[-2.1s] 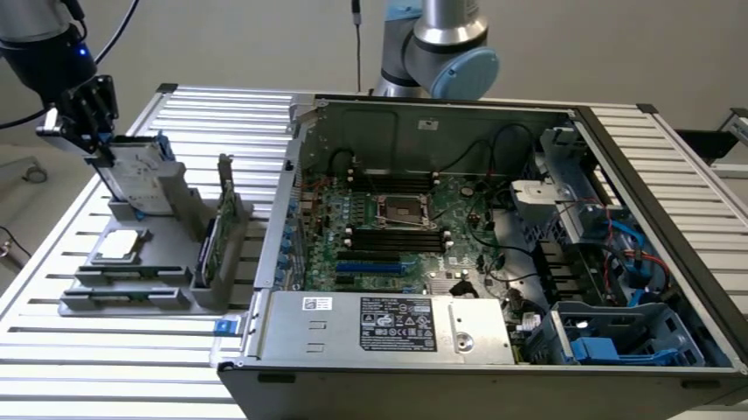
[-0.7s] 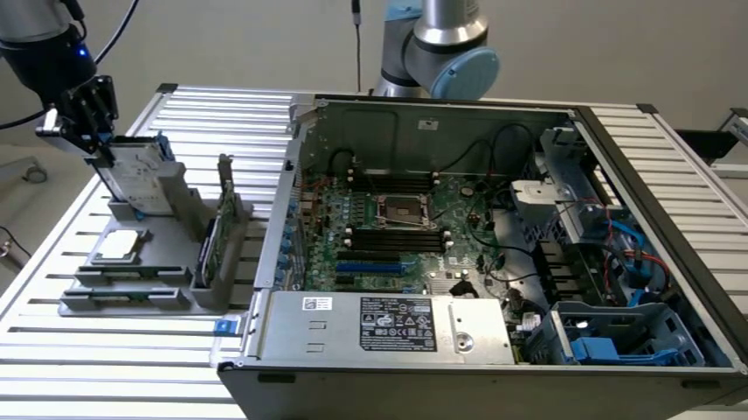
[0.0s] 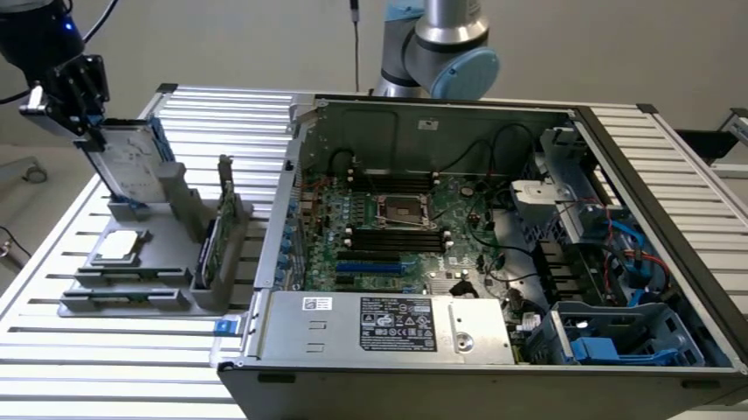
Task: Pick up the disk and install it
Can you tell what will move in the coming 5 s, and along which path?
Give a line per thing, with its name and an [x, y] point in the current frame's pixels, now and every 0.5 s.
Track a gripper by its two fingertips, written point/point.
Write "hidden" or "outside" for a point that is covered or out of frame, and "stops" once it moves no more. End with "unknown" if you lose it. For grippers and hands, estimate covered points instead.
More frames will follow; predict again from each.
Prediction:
hard disk in blue caddy: [137, 165] [131, 152] [125, 138] [123, 123] [126, 108] [135, 92] [146, 76] [159, 57] [175, 41] [192, 26] [212, 26]
gripper: [108, 144]/[101, 155] [100, 130]/[93, 141] [93, 116]/[86, 127] [90, 101]/[82, 112] [97, 85]/[88, 96] [108, 68]/[99, 78] [119, 50]/[111, 60] [131, 31]/[123, 40] [144, 10]/[136, 19] outside/[152, 3] outside/[176, 3]

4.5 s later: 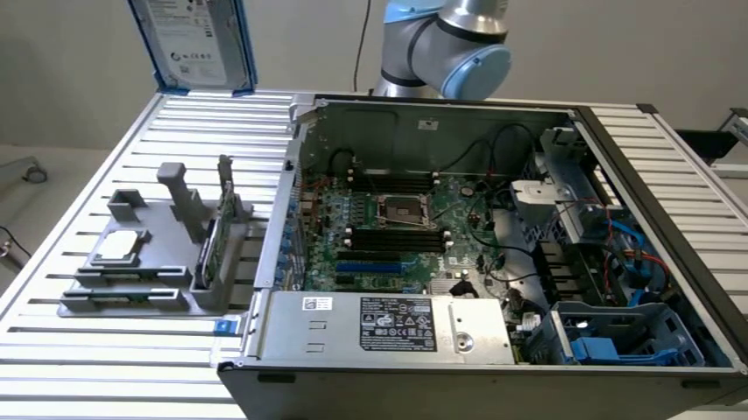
hard disk in blue caddy: [192, 26] [212, 26] [232, 27] [248, 32] [262, 38] [276, 45] [292, 52] [316, 60] [340, 65] [365, 74] [385, 82]
gripper: outside/[152, 3] outside/[176, 3] outside/[198, 6] [210, 3]/[205, 13] [221, 11]/[216, 22] [243, 18]/[238, 29] [266, 24]/[262, 36] [290, 30]/[287, 42] [313, 37]/[312, 50] [338, 46]/[337, 59] [357, 55]/[358, 69]

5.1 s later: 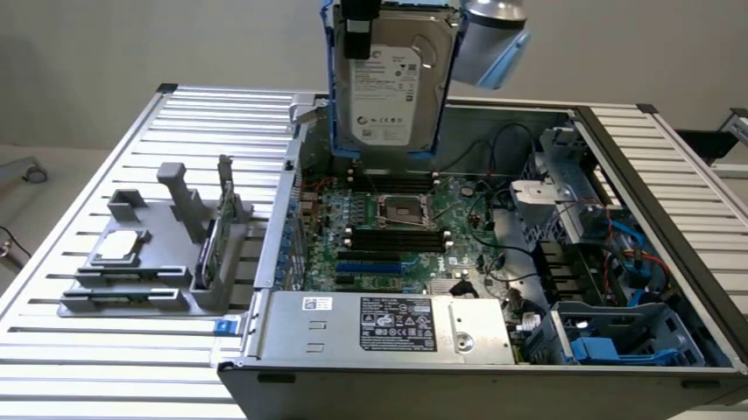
hard disk in blue caddy: [389, 84] [407, 95] [424, 107] [440, 120] [455, 134] [470, 147] [486, 164] [505, 181] [532, 193] [560, 206] [587, 215]
gripper: [361, 57]/[361, 71] [375, 69]/[376, 84] [389, 83]/[390, 98] [396, 97]/[398, 114] [412, 111]/[416, 129] [431, 124]/[435, 143] [445, 139]/[450, 159] [465, 157]/[471, 177] [492, 171]/[500, 192] [522, 183]/[531, 205] [551, 191]/[562, 214]

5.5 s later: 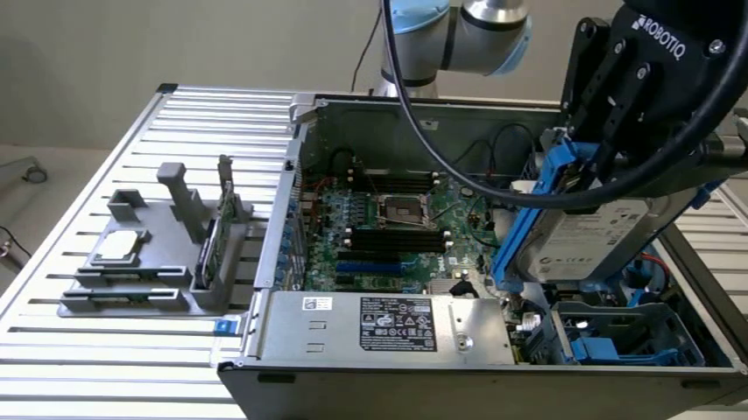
hard disk in blue caddy: [595, 220] [603, 229] [619, 239] [635, 247] [639, 254] [644, 261] [649, 267] [654, 274] [653, 279] [649, 283] [646, 287]
gripper: [559, 197]/[570, 221] [565, 205]/[577, 230] [583, 213]/[595, 239] [602, 221]/[616, 248] [624, 228]/[640, 255] [648, 234]/[665, 261] [650, 241]/[666, 268] [648, 243]/[664, 270] [646, 247]/[661, 273] [642, 252]/[657, 278] [638, 257]/[653, 283]

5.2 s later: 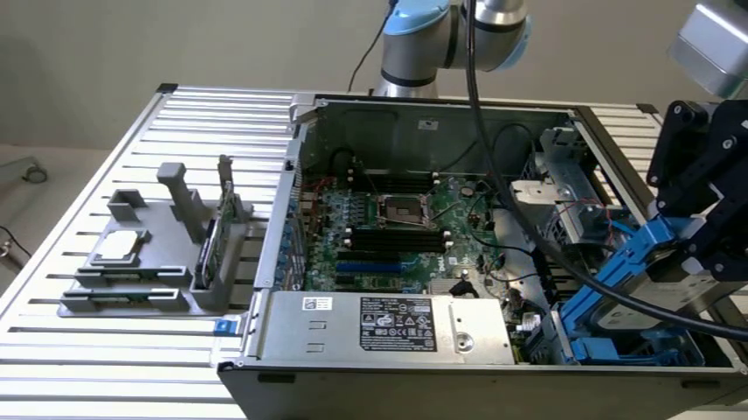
hard disk in blue caddy: [644, 288] [641, 289] [627, 303] [605, 327] stops
gripper: [637, 257]/[652, 283] [633, 257]/[647, 282] [629, 257]/[643, 284] [623, 251]/[645, 292] [621, 250]/[643, 290] [621, 249]/[643, 290] [621, 249]/[643, 290] [621, 249]/[643, 290] [624, 255]/[638, 286] [625, 260]/[634, 284] [625, 262]/[631, 285]

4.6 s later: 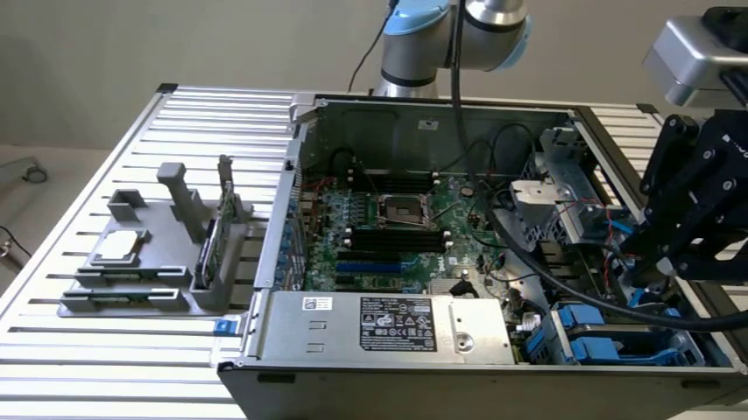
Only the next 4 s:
gripper: [625, 261]/[633, 284] [625, 263]/[630, 286] [624, 266]/[627, 288] [624, 269]/[624, 290] [623, 272]/[621, 292] [623, 276]/[618, 295] [622, 279]/[615, 297] [622, 283]/[612, 299] [622, 286]/[610, 301]

